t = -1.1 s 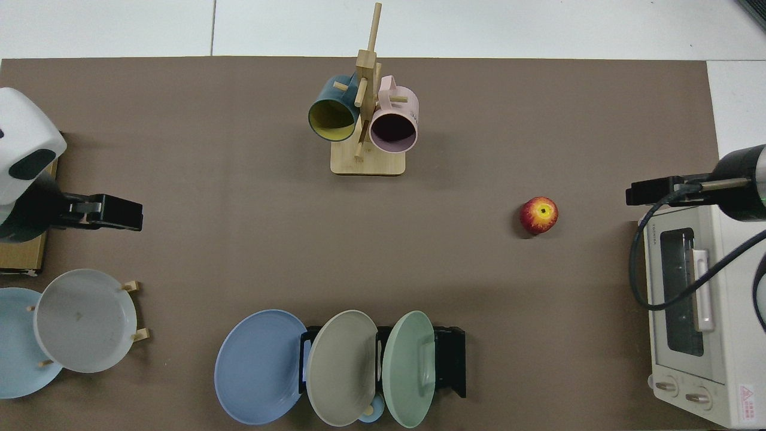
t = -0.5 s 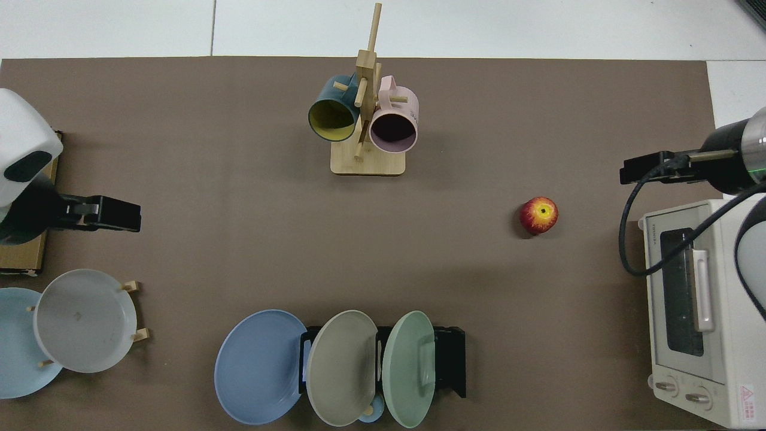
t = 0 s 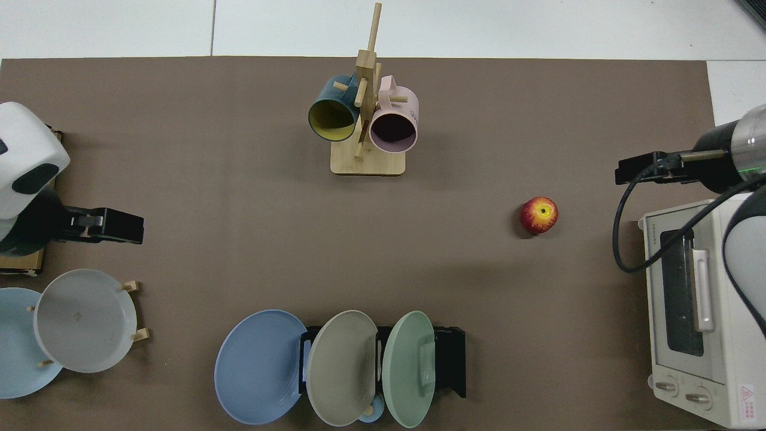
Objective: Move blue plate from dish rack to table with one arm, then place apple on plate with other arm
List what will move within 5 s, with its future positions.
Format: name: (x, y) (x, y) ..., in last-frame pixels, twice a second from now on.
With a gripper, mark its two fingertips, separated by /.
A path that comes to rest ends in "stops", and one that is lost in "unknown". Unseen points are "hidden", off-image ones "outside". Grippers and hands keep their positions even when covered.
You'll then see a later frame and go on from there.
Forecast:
blue plate: (262, 366) (262, 366) (262, 366) (262, 366) (266, 367) (248, 349) (237, 283) (289, 237) (330, 236) (353, 241) (357, 245)
red apple: (539, 215) (539, 215) (539, 215) (539, 215) (539, 215) (547, 213) (569, 203) (584, 200) (582, 201) (569, 203) (517, 209)
robot's left gripper: (138, 237)/(67, 236) (189, 288)/(127, 286) (242, 326)/(190, 321) (259, 352)/(210, 349) (249, 357)/(242, 357) (225, 343)/(217, 342) (211, 264)/(203, 264) (268, 221)/(262, 221) (316, 232)/(310, 232) (324, 233)/(308, 233) (256, 218)/(233, 216)
robot's right gripper: (682, 177)/(621, 178) (661, 184)/(603, 182) (613, 195)/(564, 194) (580, 201)/(535, 202) (558, 209)/(517, 210) (556, 211)/(523, 212) (585, 195)/(547, 197) (603, 192)/(561, 195) (601, 195)/(560, 198) (590, 195)/(549, 198) (533, 202)/(495, 204)

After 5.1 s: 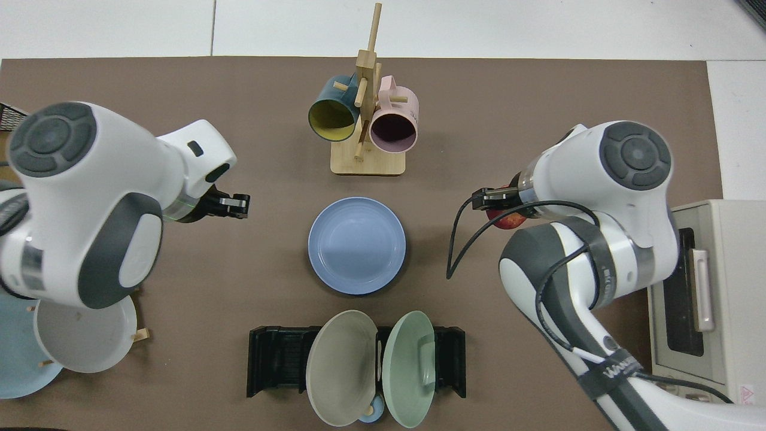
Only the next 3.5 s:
red apple: (506, 211) (414, 242) hidden hidden hidden (357, 262) stops
robot's left gripper: (236, 212)/(209, 210) (194, 203)/(129, 198) (178, 210)/(110, 205) (172, 209)/(103, 205) stops
robot's right gripper: (519, 205)/(481, 206) (435, 238)/(397, 234) (395, 255)/(360, 250) (379, 262)/(346, 256) (378, 252)/(334, 245) (465, 190)/(410, 187) (607, 173)/(547, 177) unknown

